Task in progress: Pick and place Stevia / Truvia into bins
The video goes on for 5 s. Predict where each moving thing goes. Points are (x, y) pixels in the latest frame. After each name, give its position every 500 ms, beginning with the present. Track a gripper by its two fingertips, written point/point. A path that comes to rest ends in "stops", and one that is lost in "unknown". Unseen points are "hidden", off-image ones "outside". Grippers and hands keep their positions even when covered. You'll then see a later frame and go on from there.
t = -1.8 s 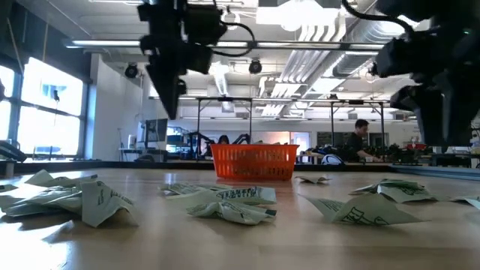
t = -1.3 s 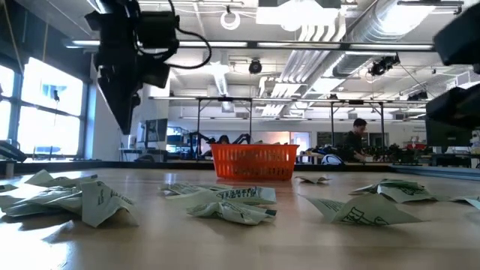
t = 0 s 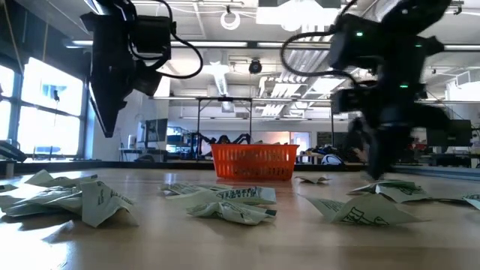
pale green sweetener packet: (373, 175) (260, 114) hidden hidden hidden hidden hidden hidden hidden hidden hidden
pale green sweetener packet: (60, 180) (60, 180) (60, 180) (60, 180) (61, 181) (81, 176) (203, 116) hidden hidden hidden hidden
robot's left gripper: (109, 136)/(111, 132) (115, 137)/(115, 135) (97, 162)/(93, 160) (81, 172)/(66, 168) (55, 184)/(50, 183) (80, 194)/(80, 195) (200, 119)/(201, 120) (242, 132)/(247, 126) (81, 102)/(76, 94) (2, 139)/outside outside
robot's right gripper: (367, 178)/(366, 178) (260, 120)/(261, 121) (282, 114)/(292, 118) (324, 117)/(333, 113) (379, 171)/(381, 157) (354, 142)/(361, 132) (373, 85)/(388, 82) (371, 83)/(387, 82) (365, 82)/(381, 79) (360, 82)/(376, 79) (360, 83)/(376, 79)

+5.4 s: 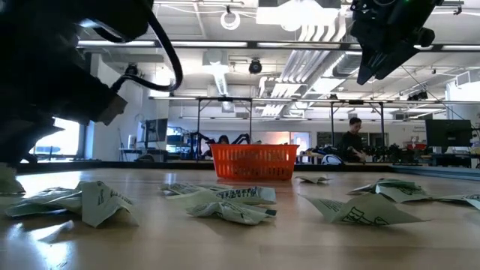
pale green sweetener packet: (6, 180) (125, 134) (225, 119) hidden hidden hidden hidden hidden hidden hidden hidden
pale green sweetener packet: (313, 179) (313, 179) (313, 179) (313, 179) (313, 179) (313, 179) (322, 179) (365, 175) (283, 101) (275, 119) (267, 137)
robot's left gripper: (5, 202)/outside (130, 149)/(129, 149) (261, 91)/(262, 91) (239, 95)/(249, 83) (178, 81)/(186, 78) (121, 119)/(125, 124) (113, 136)/(115, 143) (124, 137)/(126, 144) (138, 87)/(147, 85) (141, 73)/(146, 62) (194, 98)/(191, 86)
robot's right gripper: (360, 83)/(376, 79) (364, 80)/(379, 77) (374, 82)/(388, 79) (371, 84)/(383, 84) (326, 137)/(338, 136) (308, 172)/(317, 166) (316, 189)/(327, 185) (362, 173)/(363, 172) (284, 100)/(284, 100) (262, 109)/(269, 118) (308, 74)/(320, 89)

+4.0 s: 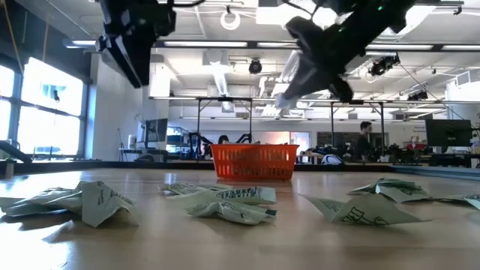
pale green sweetener packet: (283, 101) (275, 119) (267, 137) (264, 144) (264, 144) (264, 144) (264, 144) (264, 144) hidden hidden hidden
pale green sweetener packet: (211, 187) (211, 187) (211, 187) (210, 187) (206, 187) (196, 165) (228, 127) (263, 119) (266, 142) stops
pale green sweetener packet: (397, 184) (397, 184) (397, 184) (397, 184) (397, 184) (397, 184) (397, 184) (397, 184) (397, 184) (394, 184) (376, 180)
pale green sweetener packet: (377, 189) (377, 189) (377, 189) (377, 189) (377, 189) (377, 189) (377, 189) (377, 189) (377, 189) (374, 188) (364, 185)
pale green sweetener packet: (403, 193) (403, 193) (403, 193) (403, 193) (403, 193) (403, 193) (403, 193) (403, 193) (403, 193) (401, 192) (389, 189)
robot's left gripper: (138, 87)/(147, 85) (141, 73)/(146, 62) (194, 98)/(191, 86) (202, 176)/(203, 175) (196, 186)/(197, 188) (181, 186)/(181, 187) (239, 103)/(239, 103) (243, 114)/(248, 111) (202, 107)/(203, 103) (178, 93)/(180, 89) (168, 93)/(170, 90)
robot's right gripper: (284, 100)/(284, 100) (262, 109)/(269, 118) (308, 74)/(320, 89) (343, 68)/(355, 82) (344, 70)/(357, 81) (348, 74)/(361, 84) (352, 62)/(365, 75) (362, 64)/(373, 79) (426, 112)/(395, 121) (409, 185)/(369, 176) (387, 193)/(366, 192)

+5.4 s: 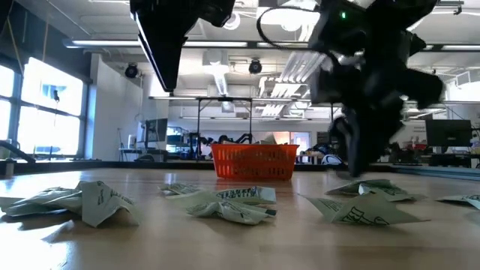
pale green sweetener packet: (348, 175) (294, 120) (277, 137) (281, 145) stops
pale green sweetener packet: (182, 190) (182, 190) (182, 190) (182, 190) (182, 190) (187, 189) (205, 171) (218, 154) (227, 143) stops
pale green sweetener packet: (465, 200) (465, 200) (465, 200) (465, 200) (465, 200) (465, 200) (465, 200) (465, 200) (465, 200) (466, 200) (447, 190)
robot's left gripper: (168, 93)/(170, 90) (146, 90)/(148, 92) (158, 86)/(167, 83) (167, 128)/(168, 117) (179, 161)/(165, 162) (187, 195)/(174, 199) (224, 131)/(224, 131) (233, 127)/(234, 127) (223, 91)/(227, 81) (208, 92)/(209, 85) (207, 92)/(207, 86)
robot's right gripper: (354, 175)/(353, 175) (300, 106)/(300, 106) (280, 125)/(281, 126) (298, 77)/(297, 93) (319, 61)/(313, 81) (315, 73)/(314, 88) (321, 79)/(324, 90) (349, 79)/(346, 92) (464, 102)/(425, 118) outside/(476, 202) outside/(468, 204)

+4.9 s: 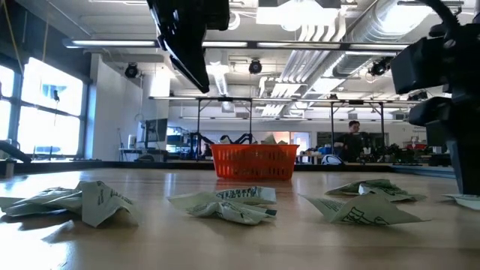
pale green sweetener packet: (467, 200) (370, 150) (281, 105) hidden hidden hidden hidden hidden hidden hidden hidden
pale green sweetener packet: (56, 197) (56, 197) (56, 197) (56, 197) (56, 197) (56, 197) (56, 197) (70, 185) (158, 131) (229, 111) (265, 134)
pale green sweetener packet: (45, 204) (45, 204) (45, 204) (45, 204) (45, 204) (45, 204) (45, 203) (71, 195) (145, 185) (149, 194) (149, 194)
pale green sweetener packet: (106, 203) (106, 203) (106, 203) (106, 203) (106, 203) (106, 203) (106, 202) (112, 200) (118, 203) stops
robot's left gripper: (206, 92)/(206, 86) (194, 97)/(193, 92) (166, 114)/(165, 112) (163, 101)/(163, 97) (126, 132)/(124, 127) (54, 133)/(71, 121) (45, 195)/(70, 190) (60, 206)/(67, 205) (156, 105)/(157, 105) (228, 104)/(228, 104) (229, 104)/(243, 94)
robot's right gripper: outside/(469, 204) (411, 183)/(409, 182) (274, 109)/(275, 109) (256, 103)/(265, 117) (312, 121)/(320, 140) (328, 136)/(340, 146) (330, 135)/(341, 145) (330, 137)/(340, 144) (333, 138)/(343, 145) (340, 131)/(350, 138) (351, 134)/(362, 139)

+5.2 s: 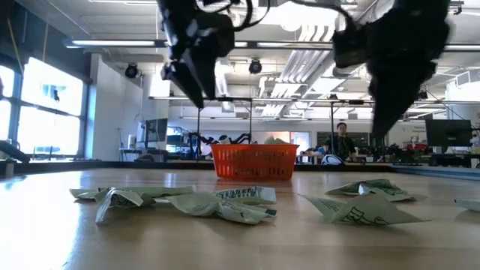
pale green sweetener packet: (356, 187) (356, 187) (356, 187) (352, 188) (348, 185) (312, 157) (266, 124) (261, 133) (257, 142) stops
robot's left gripper: (201, 108)/(212, 100) (164, 99)/(172, 95) (134, 99)/(137, 100) (139, 98)/(140, 100) (138, 98)/(140, 100) (110, 88)/(114, 89) (82, 109)/(88, 107) (93, 142)/(105, 136) (103, 185)/(119, 179) (115, 181)/(142, 173) (99, 196)/(125, 191)
robot's right gripper: (376, 135)/(376, 140) (366, 147)/(353, 156) (356, 186)/(351, 184) (335, 190)/(342, 191) (350, 198)/(353, 195) (285, 130)/(286, 130) (257, 120)/(263, 126) (253, 111)/(266, 128) (261, 116)/(275, 132) (265, 119)/(279, 135) (268, 123)/(283, 138)

